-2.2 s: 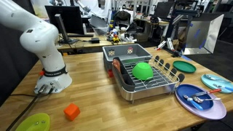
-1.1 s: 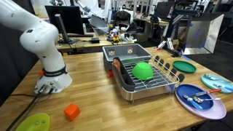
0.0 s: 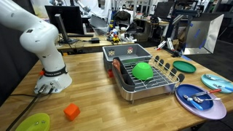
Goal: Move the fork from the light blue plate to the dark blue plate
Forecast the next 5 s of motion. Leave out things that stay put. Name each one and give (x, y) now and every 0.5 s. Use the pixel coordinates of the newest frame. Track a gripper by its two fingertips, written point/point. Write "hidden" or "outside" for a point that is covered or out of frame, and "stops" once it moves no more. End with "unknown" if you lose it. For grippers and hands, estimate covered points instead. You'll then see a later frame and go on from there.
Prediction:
gripper: outside outside outside outside/(231, 77) outside/(230, 77) outside/(228, 82) outside/(228, 86) outside/(228, 85) outside/(225, 82) outside/(229, 87) outside/(230, 88)

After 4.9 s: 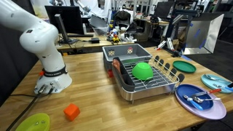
fork with blue handle: (224, 87) (224, 88) (224, 89) (223, 90) (223, 90) (224, 89) (224, 87) (224, 85) (223, 84) (222, 82) (217, 80)
gripper: outside/(230, 88) outside/(229, 90) outside/(229, 90) (232, 94)/(230, 92) (232, 94)/(229, 92) (232, 92)/(230, 89) (232, 90)/(229, 88) (229, 90)/(224, 87) (229, 90)/(225, 87) (229, 87)/(225, 84) (219, 79)/(214, 77)

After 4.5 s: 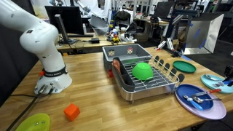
fork with blue handle: (222, 82) (217, 79) (213, 76) (207, 74) (201, 73) (197, 77) (192, 81) (190, 84) (189, 85) (187, 86) (187, 88)
gripper: (229, 86)/(225, 83) (218, 79)/(214, 76) (214, 76)/(209, 74) (214, 75)/(209, 73) (200, 70)/(196, 68) (196, 74)/(192, 73) (193, 79)/(188, 79) (191, 82)/(187, 81) (190, 82)/(186, 81) (189, 83)/(184, 83) (190, 84)/(183, 83)

